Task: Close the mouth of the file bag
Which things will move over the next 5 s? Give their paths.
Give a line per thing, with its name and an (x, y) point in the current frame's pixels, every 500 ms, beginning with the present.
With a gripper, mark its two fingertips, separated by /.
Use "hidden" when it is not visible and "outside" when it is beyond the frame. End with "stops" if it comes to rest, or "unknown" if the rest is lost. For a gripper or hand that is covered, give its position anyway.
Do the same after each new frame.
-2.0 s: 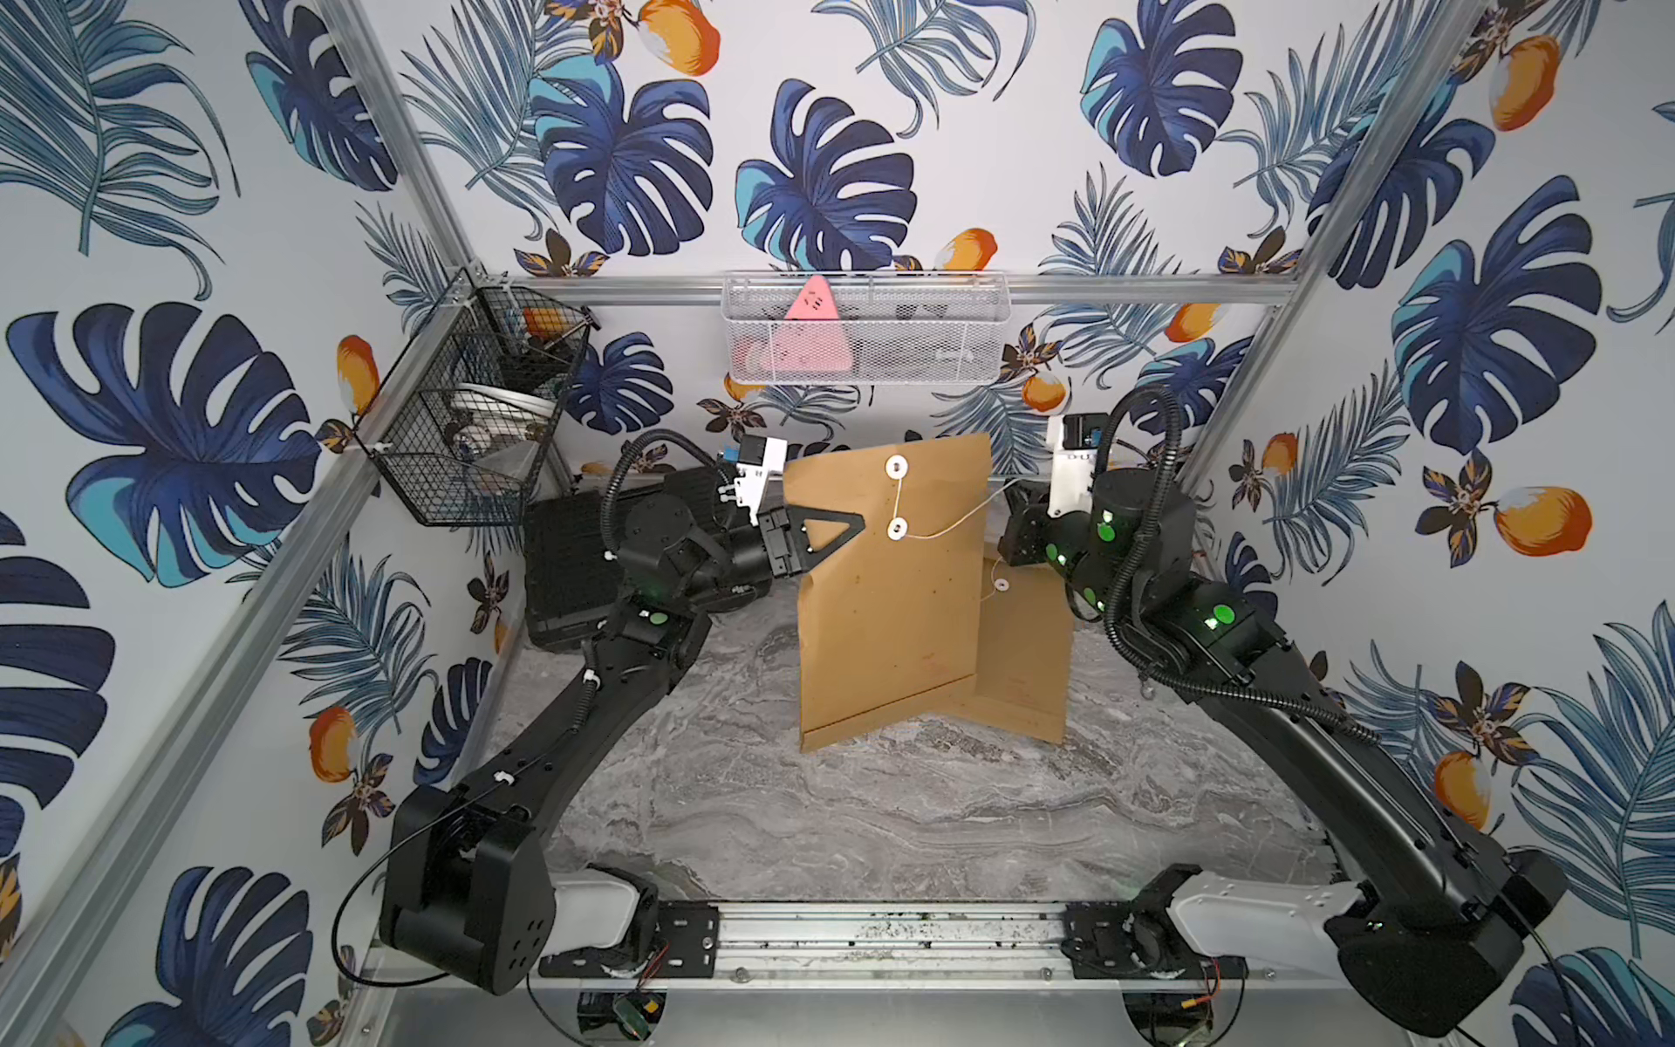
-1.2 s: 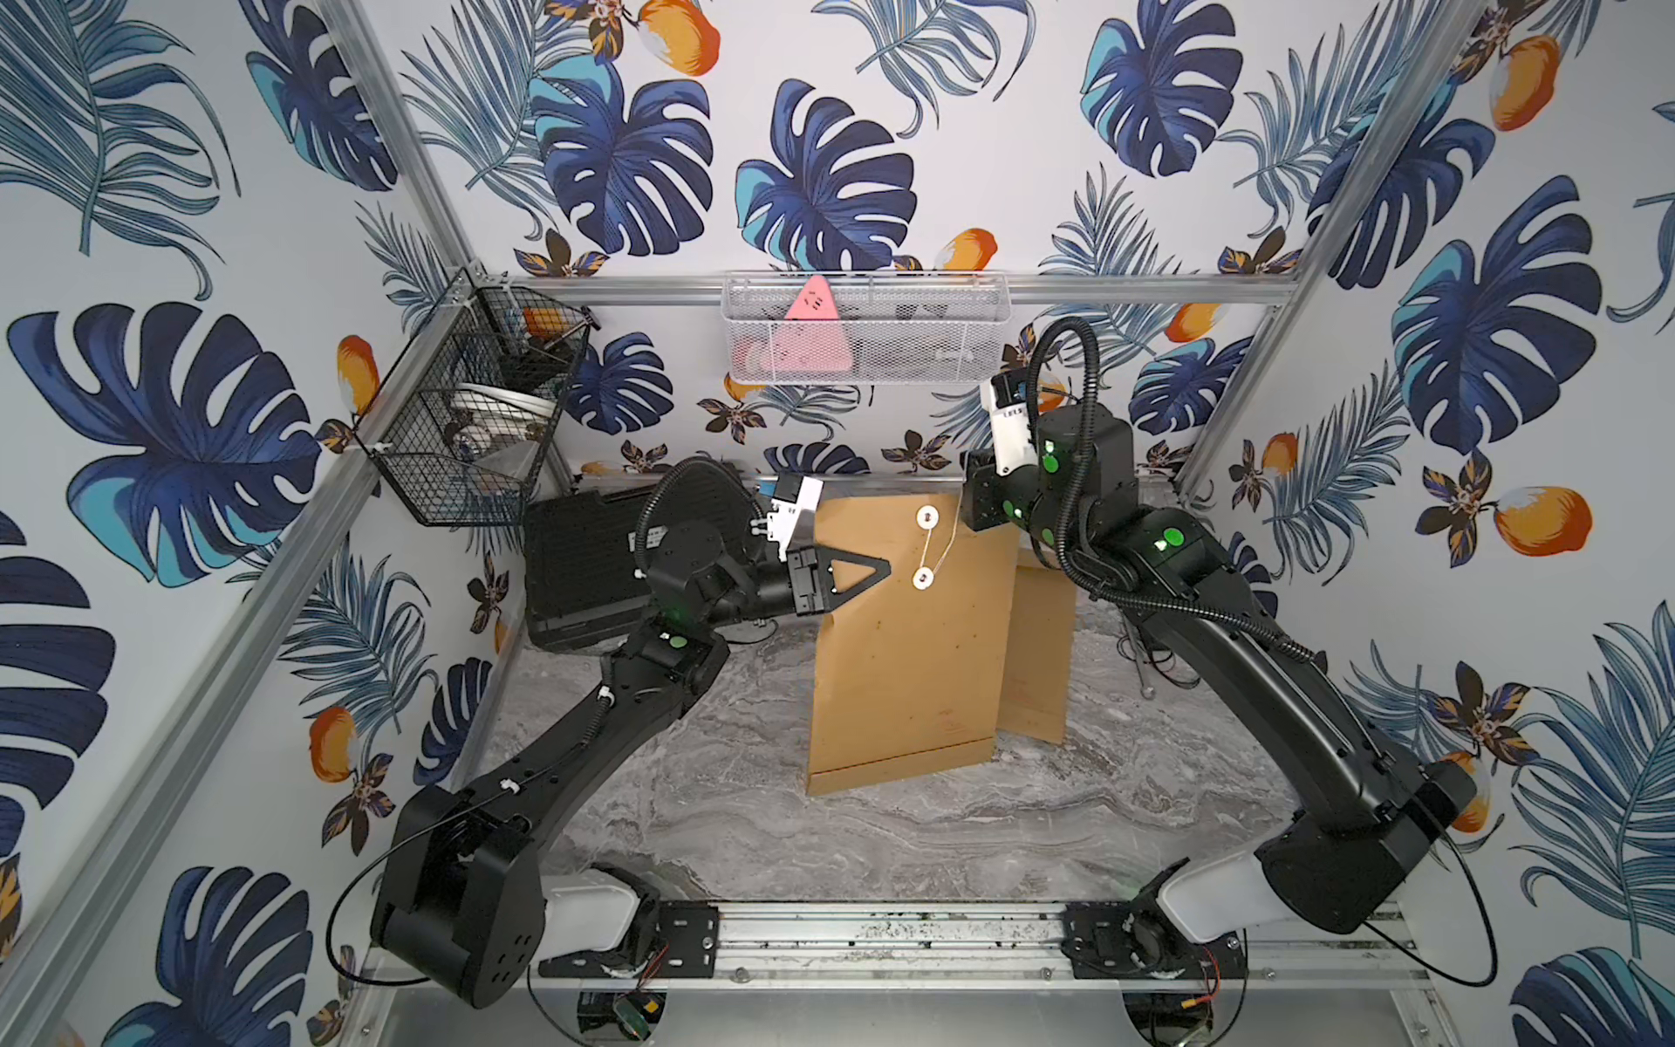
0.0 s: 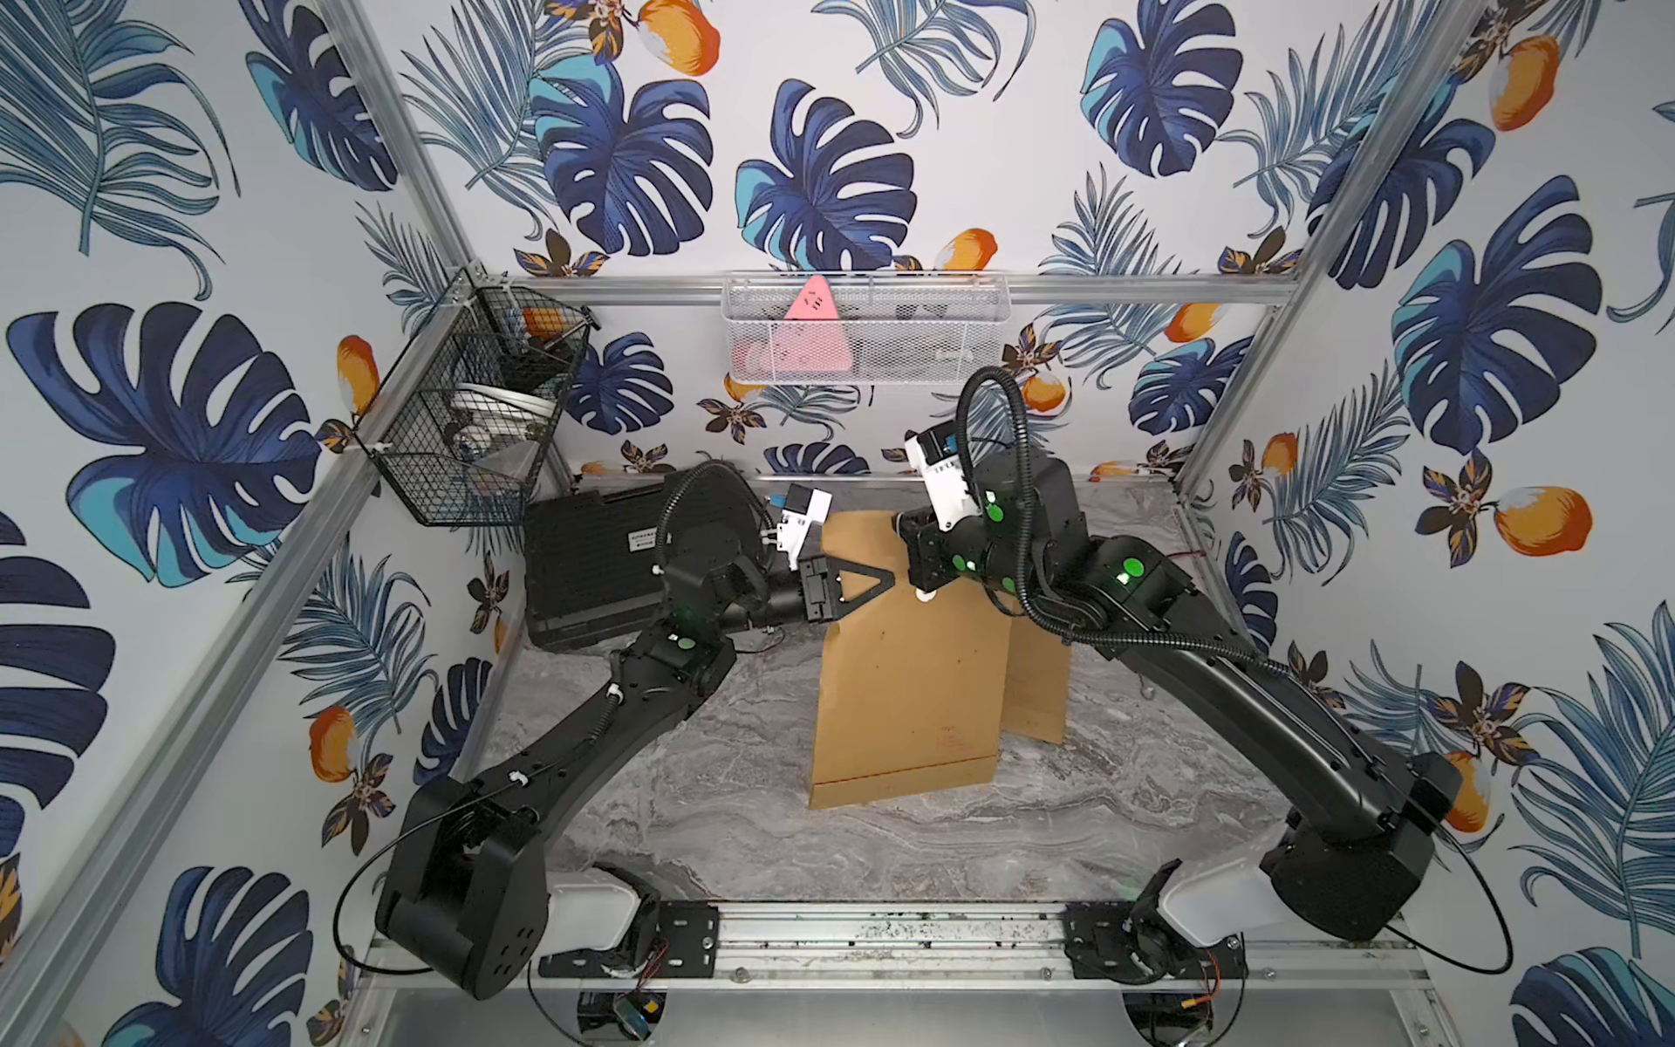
brown paper file bag: (913, 654) (906, 640) (898, 626) (891, 626) (885, 636) (893, 648) (894, 652) (888, 647) (889, 645) (885, 635) (882, 599)
robot's left gripper: (891, 578)/(892, 578) (882, 558)/(882, 558) (878, 550)/(878, 550) (877, 558)/(877, 558) (875, 569)/(876, 569) (886, 583)/(887, 583) (887, 589)/(888, 589) (887, 581)/(888, 581) (885, 580)/(887, 580) (875, 566)/(876, 566) (857, 526)/(858, 526)
robot's right gripper: (895, 521)/(896, 520) (920, 548)/(921, 548) (948, 548)/(949, 547) (959, 534)/(960, 533) (958, 524)/(959, 523) (941, 508)/(942, 508) (920, 525)/(922, 525) (924, 538)/(925, 537) (893, 559)/(899, 557) (917, 566)/(918, 565) (946, 610)/(1000, 612)

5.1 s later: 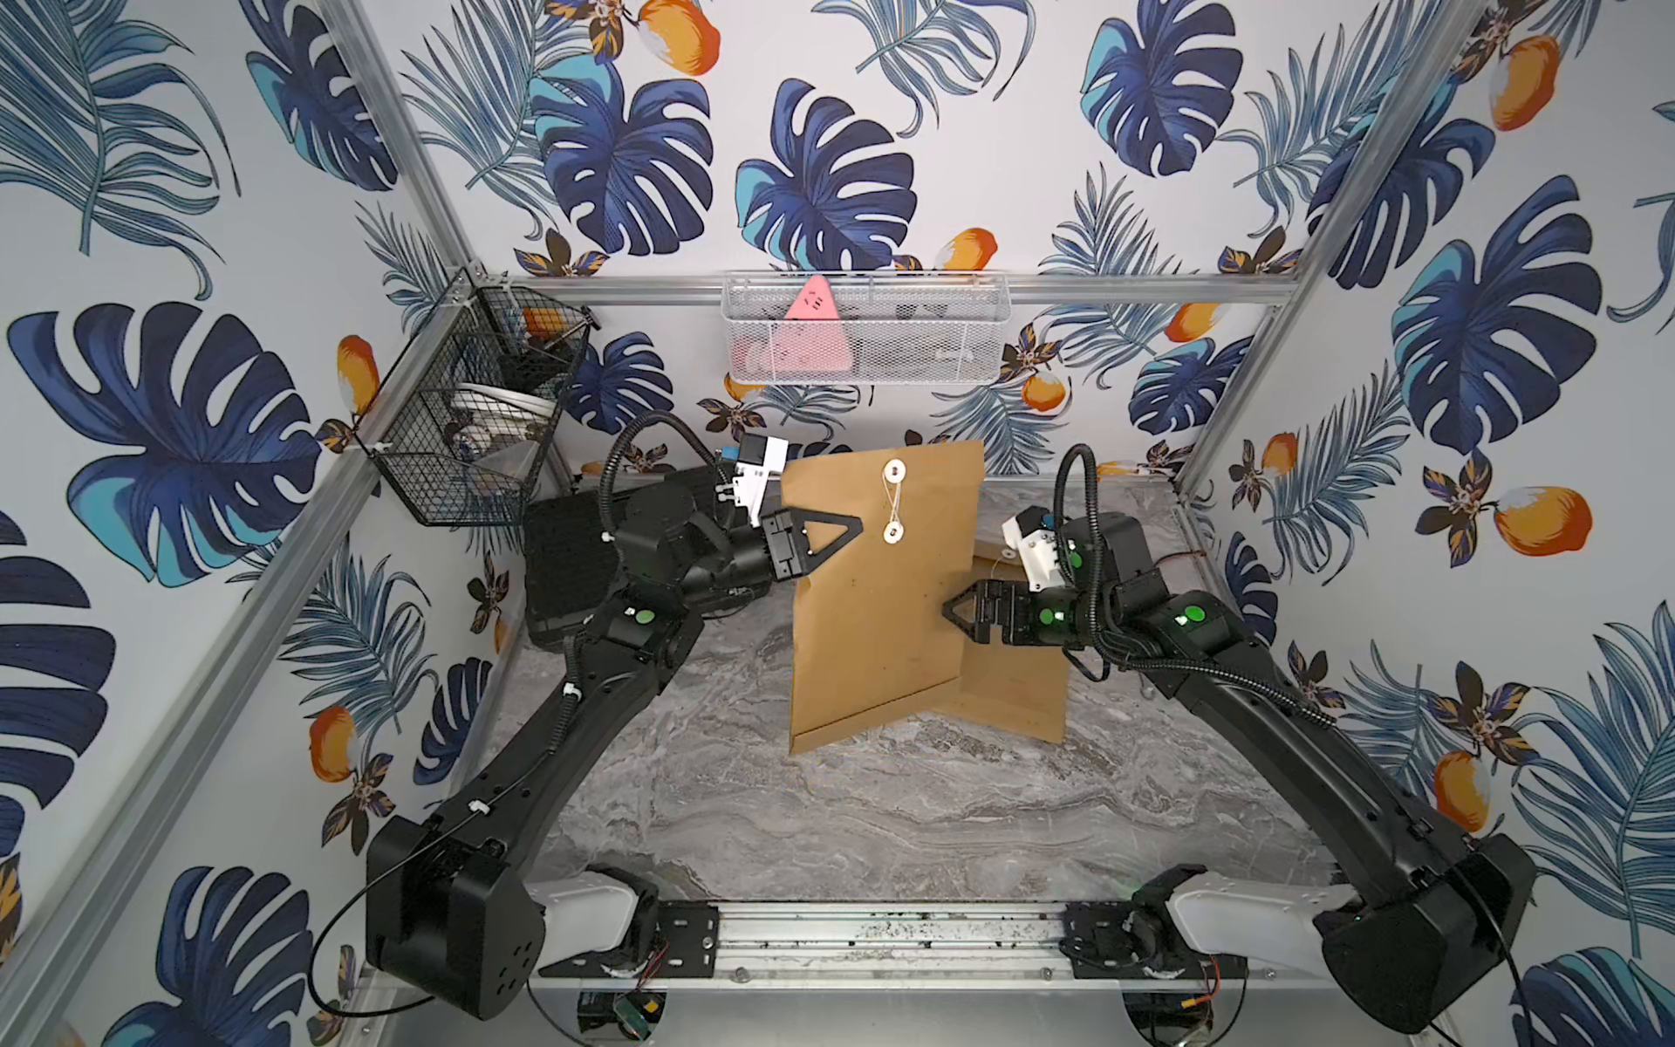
brown paper file bag: (882, 594) (882, 605) (853, 679) (802, 704) (750, 721) (735, 725) stops
brown paper file bag: (992, 636) (992, 636) (992, 636) (992, 636) (992, 636) (992, 636) (996, 630) (999, 622) (991, 604) (970, 561) (926, 517)
robot's left gripper: (859, 524)/(860, 524) (845, 523)/(846, 523) (735, 545)/(768, 530) (721, 557)/(761, 547) (767, 549)/(807, 545) (896, 634)/(934, 641) (912, 662)/(947, 664) (916, 665)/(948, 663) (893, 640)/(924, 635) (822, 590)/(847, 573) (825, 525)/(833, 506)
robot's right gripper: (944, 610)/(997, 613) (948, 613)/(958, 616) (920, 671)/(921, 672) (799, 707)/(800, 708) (890, 635)/(929, 664) (1068, 670)/(1106, 700) (1044, 667)/(1074, 694) (1031, 634)/(1054, 660) (1043, 636)/(1044, 637) (1002, 580)/(1003, 581) (991, 591)/(992, 590)

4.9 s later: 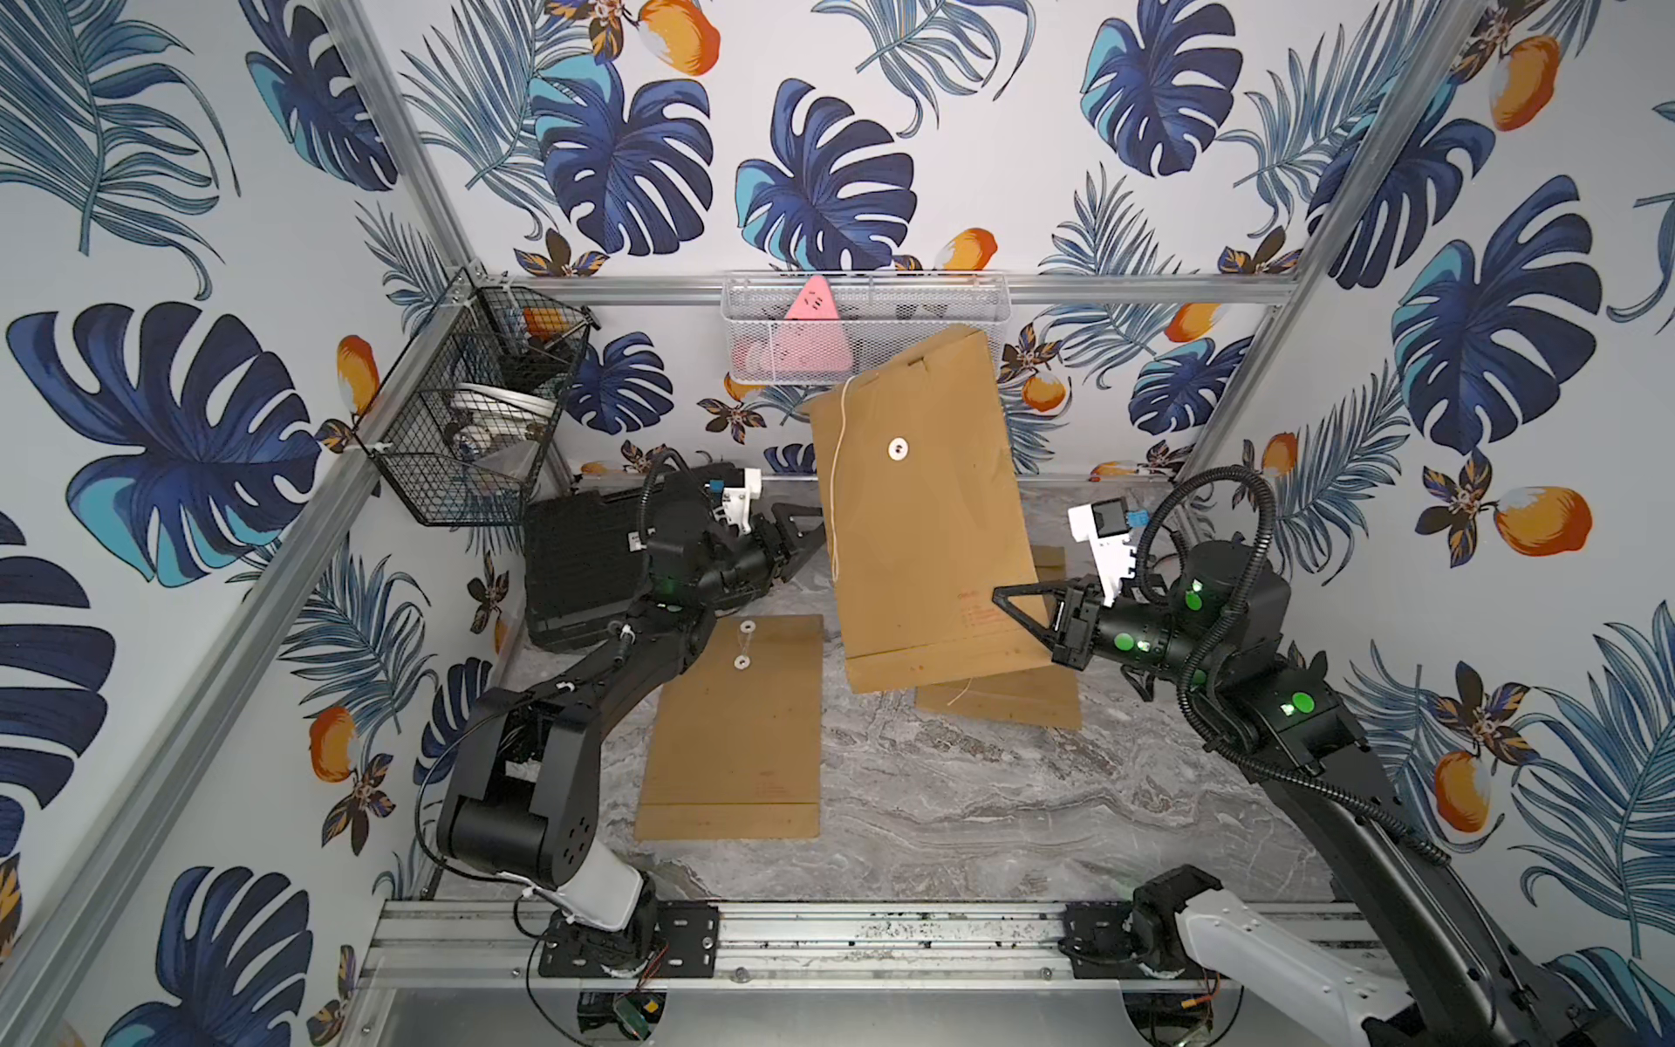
brown paper file bag: (929, 518) (906, 505) (934, 505) (932, 503) (930, 500) (943, 485) (950, 458) (942, 466) (916, 482) (911, 489) (919, 497)
robot's left gripper: (824, 535)/(835, 515) (774, 480)/(774, 465) (783, 472)/(784, 459) (819, 471)/(823, 461) (809, 456)/(809, 444) (744, 471)/(746, 453) (838, 480)/(843, 472) (857, 478)/(857, 475) (833, 481)/(833, 481) (843, 501)/(842, 501) (844, 507)/(844, 508)
robot's right gripper: (995, 594)/(995, 593) (988, 585)/(988, 584) (990, 576)/(990, 575) (988, 578)/(988, 577) (991, 581)/(992, 580) (1005, 572)/(1006, 571) (999, 566)/(999, 565) (994, 569)/(994, 568) (1001, 552)/(1018, 537) (981, 506)/(1001, 498) (990, 512)/(1014, 506)

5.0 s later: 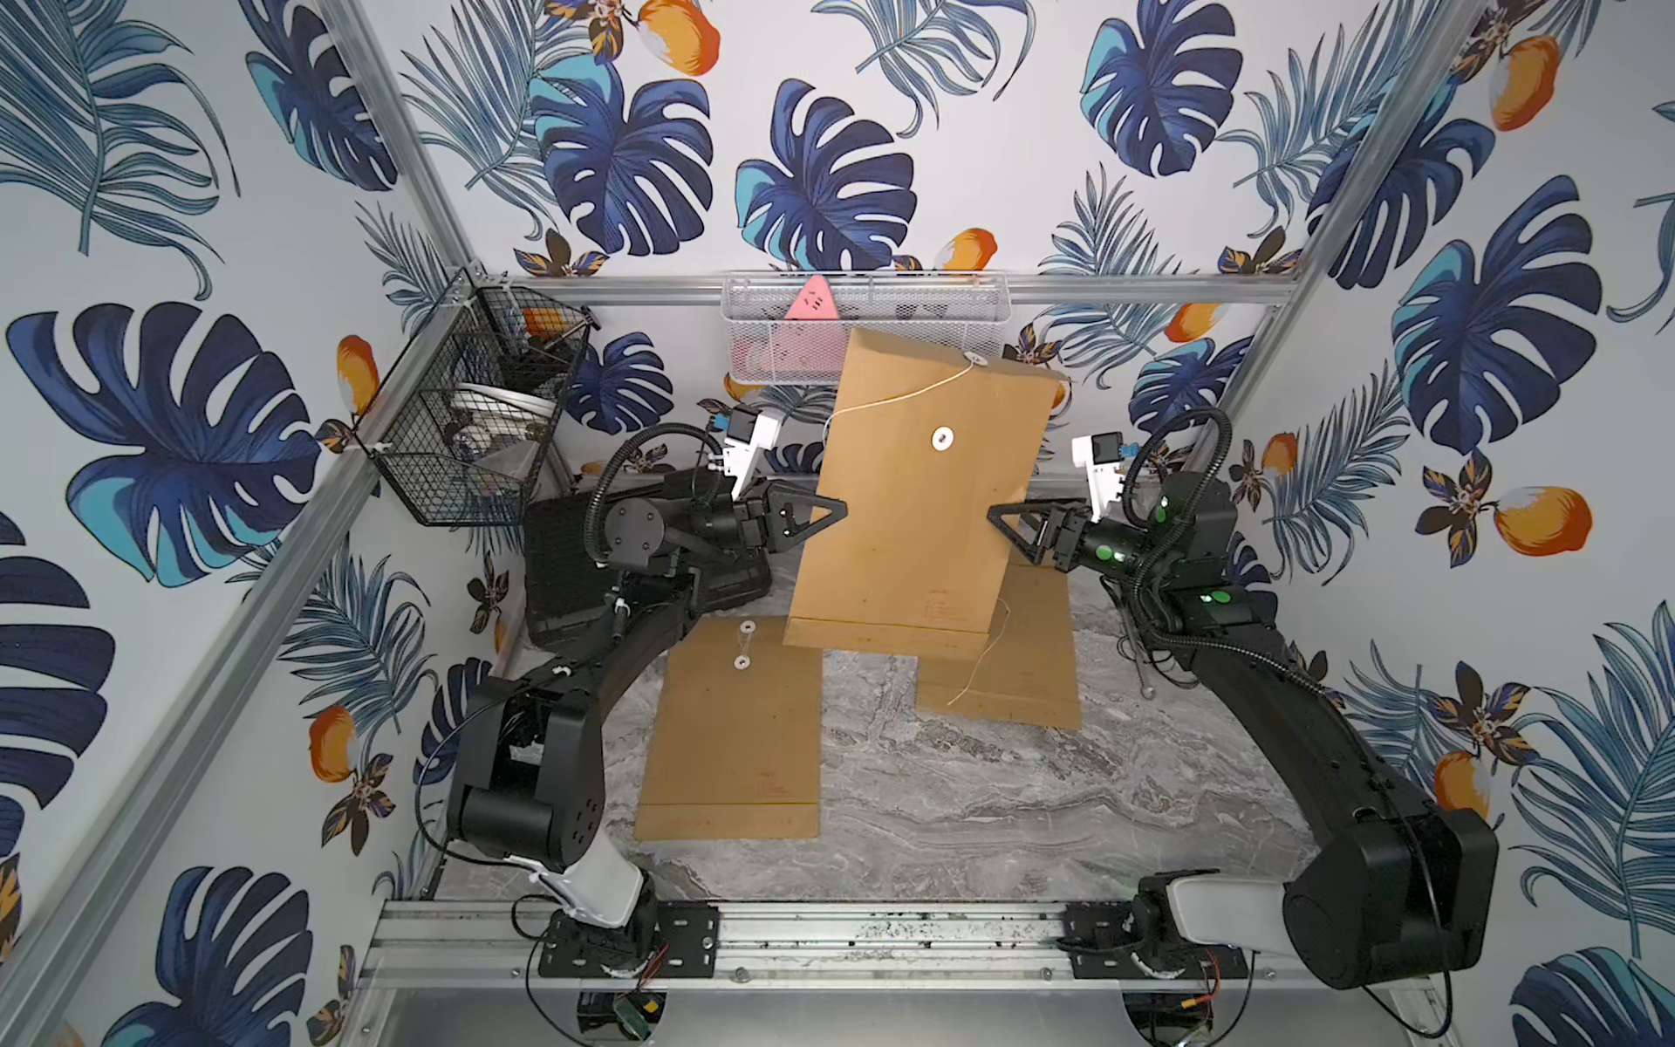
brown paper file bag: (919, 497) (920, 502) (921, 507) (948, 498) (954, 509) (945, 519) (945, 521) (897, 483) (918, 495) (935, 490) (938, 496)
robot's left gripper: (844, 507)/(844, 508) (846, 506)/(845, 508) (711, 460)/(741, 462) (739, 476)/(772, 485) (815, 471)/(841, 498) (863, 492)/(876, 516) (876, 498)/(876, 500) (841, 469)/(842, 471) (875, 490)/(876, 492) (898, 501)/(899, 503) (895, 492)/(896, 494)
robot's right gripper: (990, 512)/(1014, 506) (977, 521)/(981, 514) (973, 514)/(975, 513) (1002, 528)/(1003, 527) (995, 541)/(996, 539) (990, 553)/(990, 551) (990, 553)/(990, 550) (1015, 513)/(1032, 511) (916, 573)/(938, 563) (915, 562)/(932, 555) (930, 579)/(953, 568)

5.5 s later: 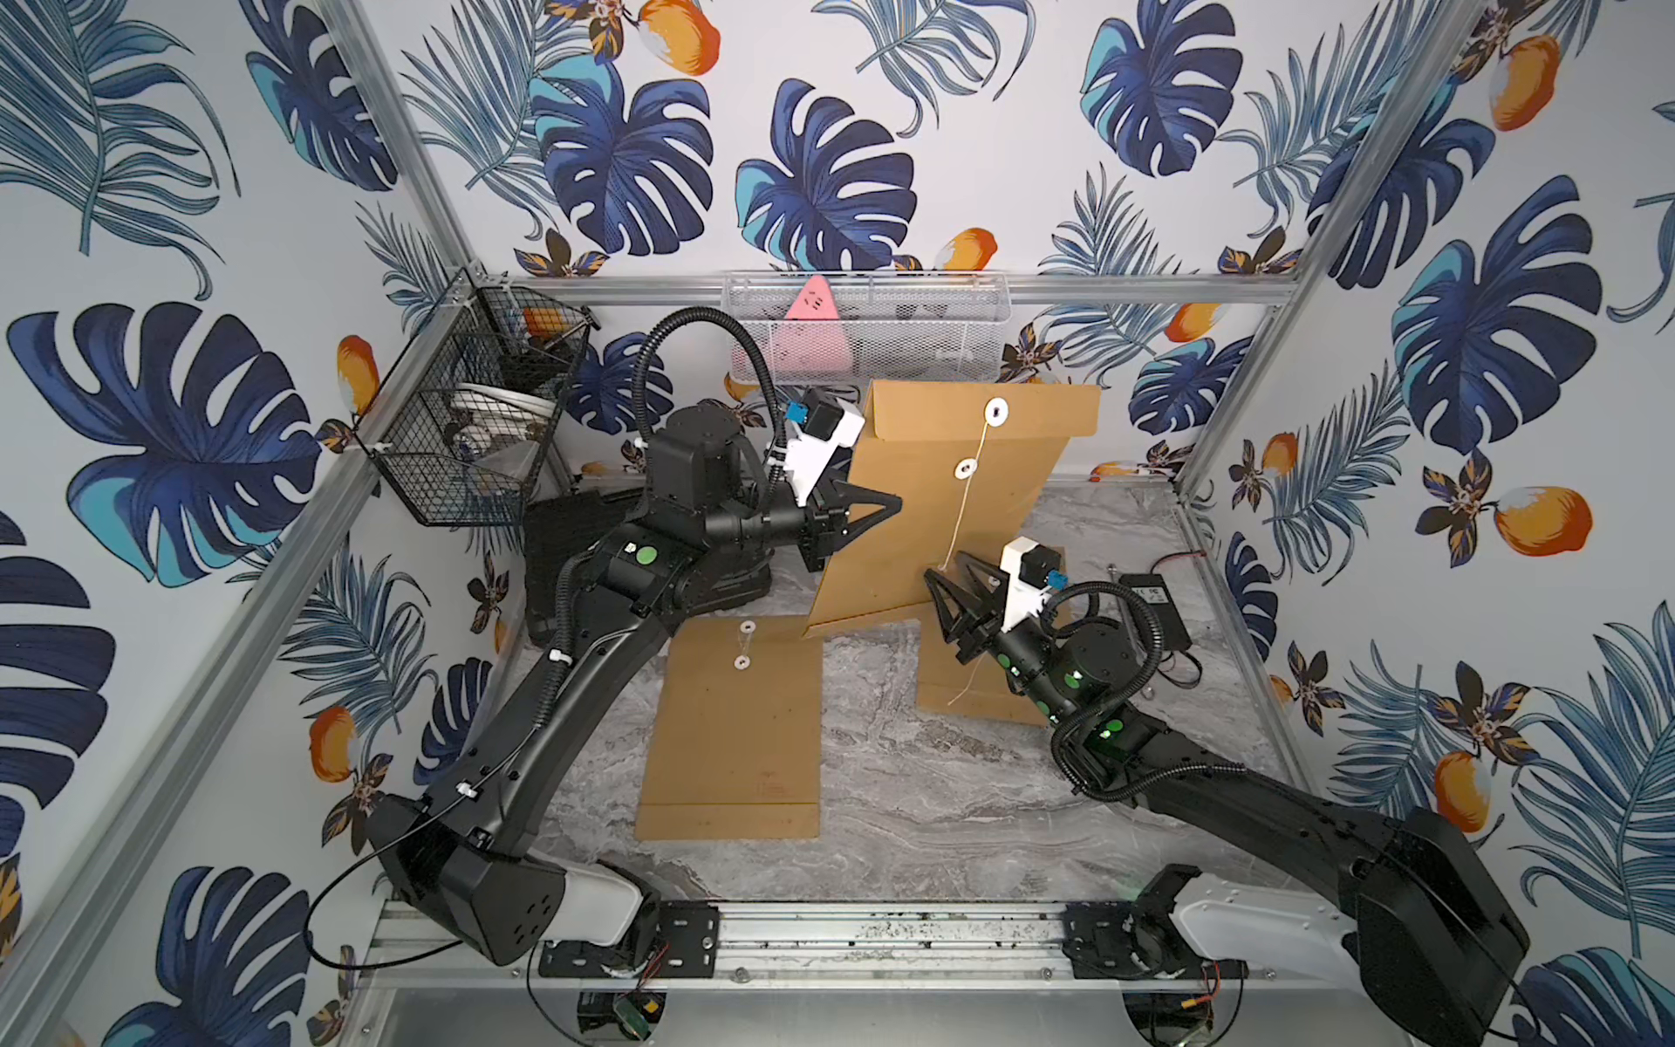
robot's left gripper: (899, 501)/(900, 504) (902, 501)/(903, 503) (900, 499)/(902, 501) (903, 503)/(904, 505) (897, 500)/(899, 503) (898, 502)/(899, 505) (898, 503)/(899, 505) (893, 504)/(895, 506) (892, 519)/(894, 521) (901, 528)/(902, 530) (905, 539)/(906, 542)
robot's right gripper: (928, 572)/(956, 557) (927, 554)/(934, 551) (926, 573)/(942, 564) (926, 571)/(960, 552) (937, 571)/(949, 566) (934, 570)/(952, 561) (936, 563)/(945, 559) (945, 573)/(946, 573) (894, 603)/(895, 602) (852, 622)/(853, 621) (873, 611)/(873, 610)

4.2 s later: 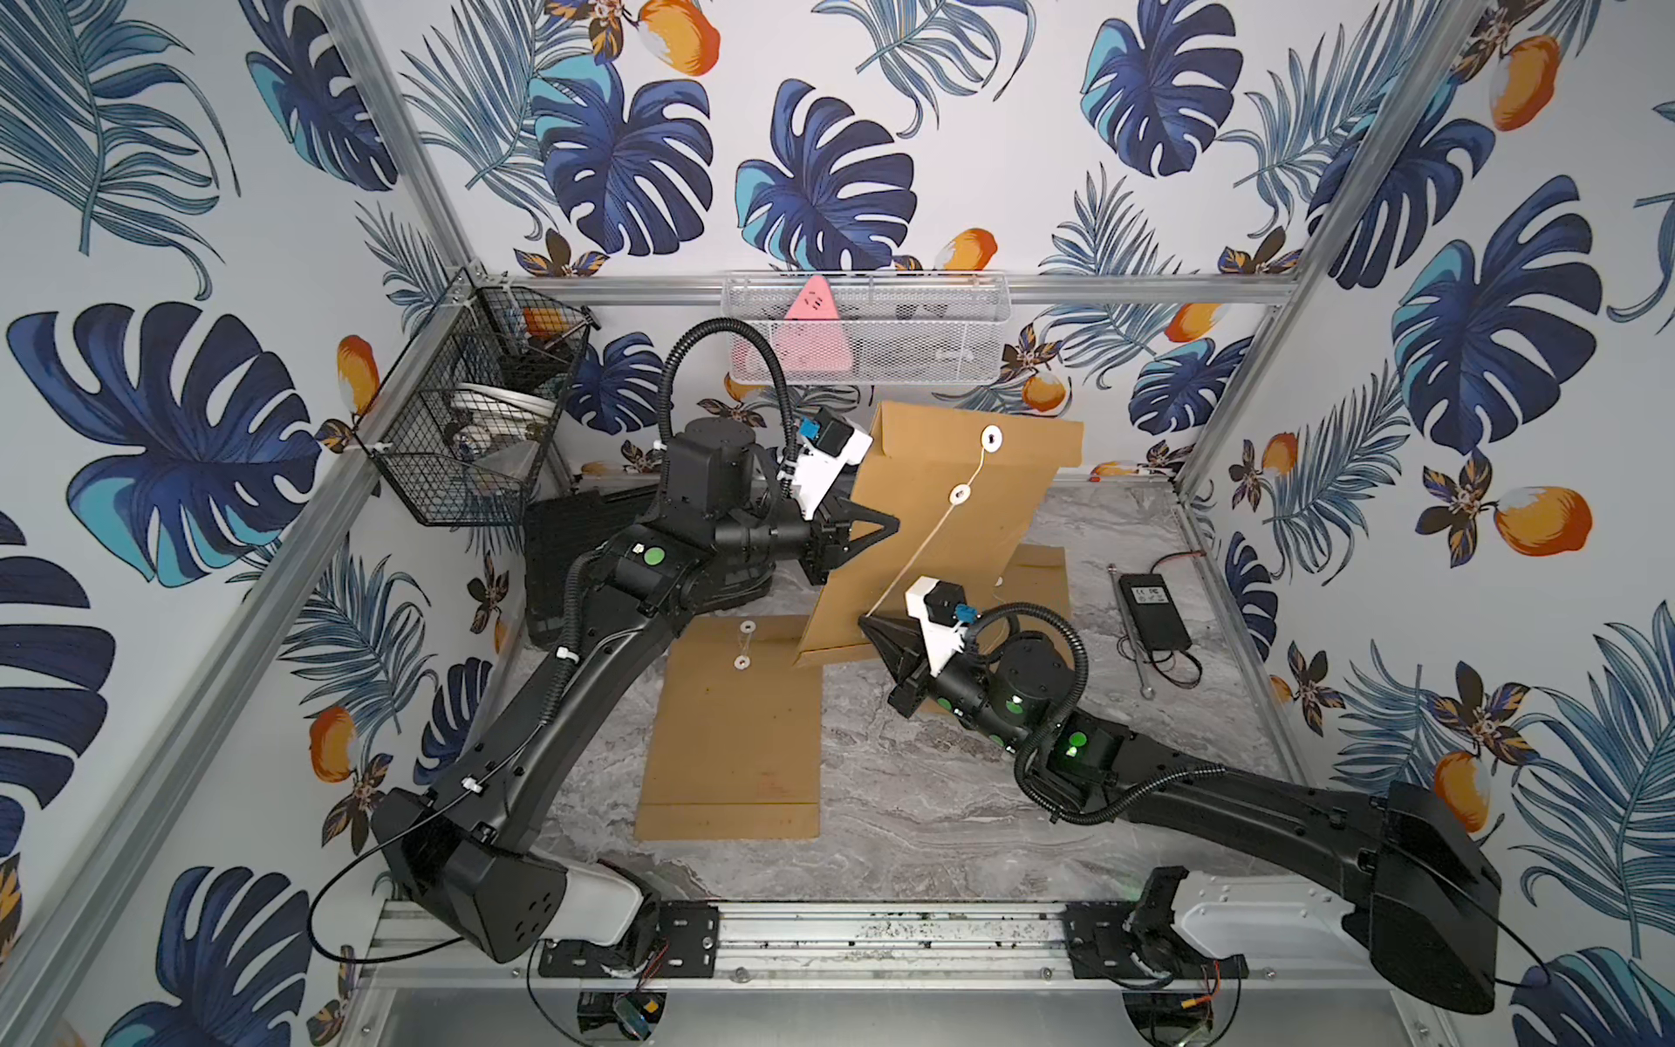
brown paper file bag: (934, 523) (942, 523) (948, 519) (950, 514) (946, 528) (941, 547) (934, 563) (928, 568) (923, 575) (921, 594) (918, 614)
robot's left gripper: (895, 522)/(897, 524) (903, 534)/(904, 536) (906, 542)/(907, 544) (907, 540)/(907, 542) (899, 530)/(900, 531) (894, 536)/(895, 537) (889, 544)/(890, 546) (884, 545)/(885, 546) (882, 556)/(883, 557) (881, 565)/(883, 565) (885, 581)/(886, 582)
robot's right gripper: (862, 618)/(863, 617) (856, 620)/(857, 620) (884, 604)/(885, 603) (935, 583)/(936, 583) (1005, 561)/(1006, 561) (1047, 532)/(1048, 532) (1064, 510)/(1066, 510) (1076, 504)/(1078, 504) (1069, 490)/(1071, 490) (1064, 474)/(1066, 473) (1034, 469)/(1035, 469)

